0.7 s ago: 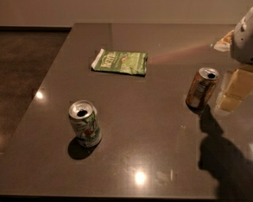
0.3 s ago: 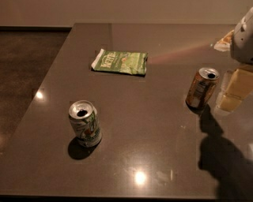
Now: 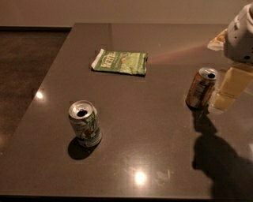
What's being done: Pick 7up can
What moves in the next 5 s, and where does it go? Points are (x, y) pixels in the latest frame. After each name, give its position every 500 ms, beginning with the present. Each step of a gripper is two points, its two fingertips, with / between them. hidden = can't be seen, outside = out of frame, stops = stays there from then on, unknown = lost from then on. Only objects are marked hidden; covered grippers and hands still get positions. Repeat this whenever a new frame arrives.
green and silver 7up can: (85, 124) (85, 124) (85, 124) (85, 124) (85, 124) (85, 124) (85, 124) (85, 122) (88, 117) (91, 107) (92, 91)
robot gripper: (214, 112)/(209, 47) (191, 115)/(183, 50) (164, 123)/(157, 57) (138, 134)/(133, 66) (117, 146)/(112, 77) (99, 155)/(97, 85) (85, 157)/(86, 88) (79, 139)/(82, 98) (79, 127)/(84, 95) (83, 116)/(87, 83) (85, 101)/(89, 64)

